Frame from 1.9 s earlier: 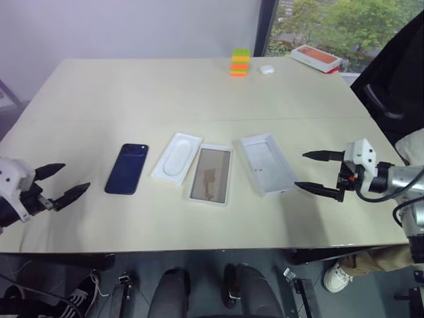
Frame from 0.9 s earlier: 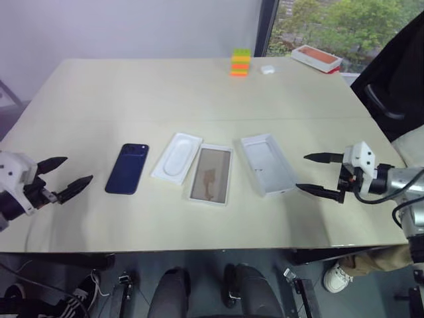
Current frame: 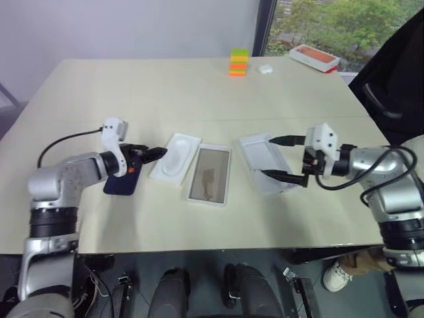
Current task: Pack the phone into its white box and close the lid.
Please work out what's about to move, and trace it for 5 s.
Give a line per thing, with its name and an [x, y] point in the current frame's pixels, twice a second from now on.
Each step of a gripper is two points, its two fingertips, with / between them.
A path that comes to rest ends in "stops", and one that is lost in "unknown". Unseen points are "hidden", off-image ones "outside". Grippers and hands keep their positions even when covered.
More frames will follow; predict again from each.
white insert tray: [176, 158] [177, 158] [179, 159] [182, 161] [181, 164] [201, 165] [216, 175] [218, 174] [215, 174] [209, 174] [210, 174]
left gripper: [152, 152]/[168, 150] [170, 153]/[180, 149] [177, 155]/[184, 151] [174, 159]/[180, 156] [172, 162]/[175, 160] [192, 161]/[195, 159] [207, 169]/[210, 168] [219, 170]/[221, 169] [211, 164]/[221, 160] [177, 135]/[195, 143] [161, 143]/[176, 156]
right gripper: [268, 141]/[260, 171] [256, 140]/[248, 171] [251, 139]/[243, 171] [250, 138]/[243, 169] [250, 137]/[242, 169] [267, 153]/[262, 185] [274, 153]/[268, 184] [274, 151]/[266, 182] [270, 149]/[263, 179] [254, 137]/[242, 164] [225, 156]/[220, 166]

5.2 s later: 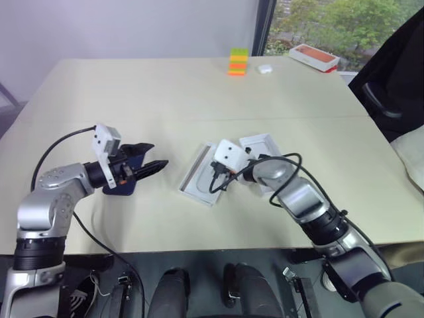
white insert tray: [211, 174] [201, 173] [202, 173] [210, 177] [214, 178] [213, 178] [213, 176] [211, 170] [214, 170] stops
left gripper: [155, 146]/[169, 161] [157, 146]/[171, 162] [157, 146]/[172, 161] [158, 145]/[173, 160] [157, 145]/[172, 160] [153, 148]/[166, 166] [151, 156]/[161, 179] [150, 159]/[160, 182] [144, 161]/[156, 182] [127, 155]/[144, 171] [104, 146]/[123, 157]
right gripper: [213, 163]/[211, 166] [197, 168]/[195, 172] [197, 171]/[195, 175] [208, 176]/[206, 180] [204, 167]/[200, 175] [207, 179]/[197, 205] [207, 189]/[198, 210] [207, 191]/[205, 202] [210, 176]/[207, 194] [202, 150]/[193, 178] [185, 140]/[172, 166]

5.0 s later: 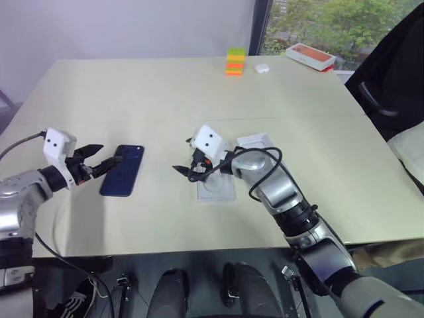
dark blue phone: [122, 171] [122, 171] [125, 171] [138, 173] [148, 173] [150, 173] [152, 173] [156, 172] [159, 168] [161, 165] [158, 169]
left gripper: [104, 146]/[123, 157] [107, 158]/[120, 163] [113, 170]/[119, 168] [128, 173]/[133, 171] [136, 174]/[141, 173] [138, 175]/[143, 173] [139, 176]/[144, 174] [143, 174]/[148, 172] [146, 164]/[151, 161] [149, 161]/[155, 156] [150, 176]/[160, 172]
right gripper: [185, 140]/[172, 166] [183, 146]/[175, 161] [180, 156]/[179, 161] [175, 174]/[175, 178] [167, 179]/[167, 183] [166, 178]/[166, 182] [166, 178]/[166, 182] [168, 177]/[168, 181] stops

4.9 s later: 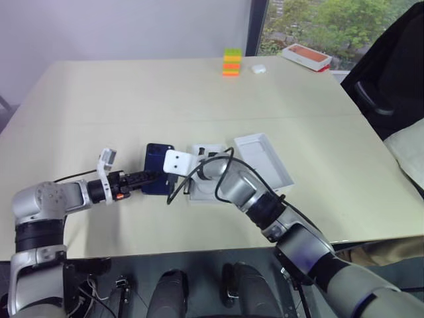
dark blue phone: [158, 169] [160, 167] [158, 170] [156, 163] [149, 160] [148, 160] [148, 160] [148, 160] [149, 153] [158, 155] [177, 165]
white insert tray: [208, 172] [209, 172] [209, 172] [210, 172] [211, 172] [211, 172] [210, 172] [208, 173] [194, 175] stops
white box base with brown interior: [208, 174] [209, 174] [209, 174] [210, 173] [211, 173] [211, 173] [210, 173] [208, 174] [194, 176] stops
left gripper: [150, 178]/[161, 174] [150, 172]/[157, 167] [154, 181]/[160, 179] [151, 177]/[155, 174] [143, 173]/[147, 171] [142, 174]/[146, 172] [142, 174]/[146, 171] [142, 174]/[146, 171] [144, 167]/[148, 164] [152, 169]/[156, 166] [170, 177]/[174, 175]
right gripper: [170, 176]/[169, 180] [172, 176]/[171, 180] [171, 178]/[170, 182] [172, 166]/[170, 170] [184, 155]/[180, 168] [204, 172]/[201, 202] [206, 187]/[206, 213] [207, 192]/[206, 204] [193, 195]/[190, 208] [199, 190]/[195, 213] [222, 175]/[218, 195]

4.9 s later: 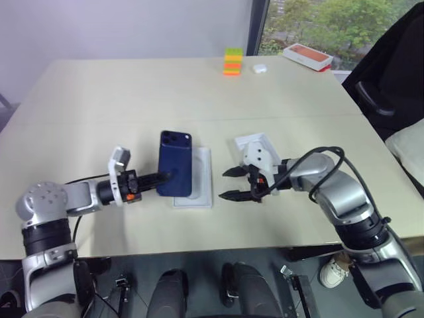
dark blue phone: [175, 164] [187, 171] [195, 174] [194, 175] [194, 176] [197, 178] [208, 180] [224, 180] stops
white insert tray: [193, 176] [194, 176] [195, 176] [195, 177] [195, 177] [198, 177] [209, 179] [224, 180] stops
white box base with brown interior: [193, 178] [194, 178] [195, 178] [195, 178] [195, 178] [198, 178] [210, 180] [224, 180] stops
white box lid: [264, 164] [264, 164] [264, 164] [264, 164] [264, 164] [265, 164] [268, 164] [271, 164] [271, 164] [274, 161] [276, 158]
left gripper: [168, 177]/[172, 175] [177, 179]/[182, 176] [179, 180]/[187, 174] [174, 178]/[181, 174] [170, 176]/[174, 174] [174, 177]/[177, 176] [188, 182]/[191, 181] [203, 183]/[205, 182] [201, 178]/[205, 178] [182, 164]/[191, 172] [162, 151]/[176, 165]
right gripper: [222, 175]/[218, 195] [224, 173]/[219, 193] [224, 172]/[219, 191] [223, 172]/[220, 183] [223, 171]/[220, 176] [221, 173]/[219, 176] [228, 177]/[226, 180] [242, 178]/[240, 180] [246, 174]/[244, 179] [256, 159]/[249, 172] [267, 143]/[253, 164]

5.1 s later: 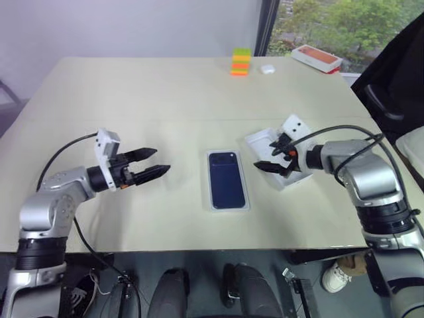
white box lid: [279, 158] [278, 158] [275, 158] [273, 157] [274, 156] [267, 148] [236, 110] [202, 112] [195, 139] [187, 173] [192, 176]
left gripper: [158, 150]/[171, 166] [156, 151]/[170, 167] [160, 153]/[174, 168] [160, 156]/[175, 170] [160, 157]/[175, 170] [159, 156]/[175, 169] [159, 153]/[174, 165] [148, 142]/[164, 153] [140, 138]/[156, 150] [145, 145]/[161, 158] [172, 165]/[176, 165]
right gripper: [269, 145]/[253, 164] [268, 147]/[248, 158] [267, 154]/[245, 165] [267, 158]/[253, 168] [264, 160]/[258, 165] [257, 152]/[253, 156] [229, 114]/[225, 114] [200, 112]/[196, 110] [195, 137]/[189, 134] [186, 167]/[181, 164] [191, 170]/[187, 168]

